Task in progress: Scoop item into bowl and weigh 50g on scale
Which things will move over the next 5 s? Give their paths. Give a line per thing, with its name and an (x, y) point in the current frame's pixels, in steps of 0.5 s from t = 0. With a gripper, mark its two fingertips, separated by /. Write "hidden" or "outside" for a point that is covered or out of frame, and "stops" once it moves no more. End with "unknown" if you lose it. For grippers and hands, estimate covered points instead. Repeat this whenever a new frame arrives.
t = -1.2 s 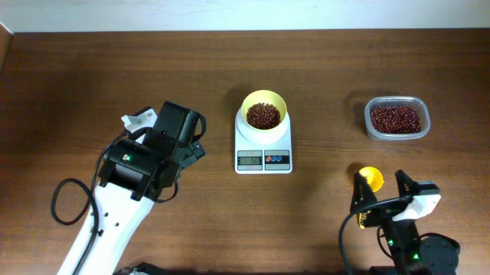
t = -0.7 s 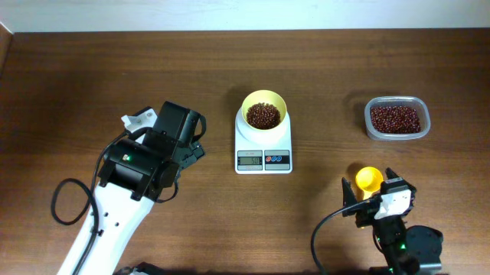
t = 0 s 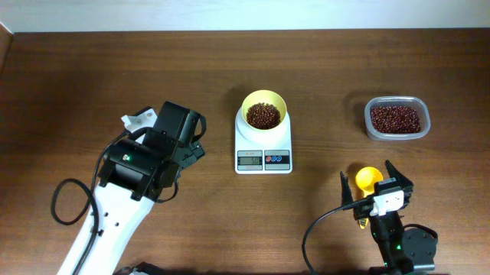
robot's left gripper: (148, 168)/(186, 145) (148, 168)/(186, 145) (148, 168)/(186, 145) (148, 168)/(186, 145) (148, 168)/(186, 145) (148, 168)/(186, 145) (148, 168)/(186, 145) (148, 168)/(186, 145) (120, 185)/(152, 154) (133, 169)/(164, 154) (132, 165)/(169, 159)

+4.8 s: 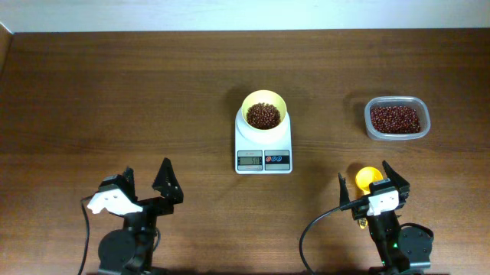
robot's left gripper: (131, 169)/(167, 160) (137, 166)/(172, 161) (146, 169)/(186, 170) stops

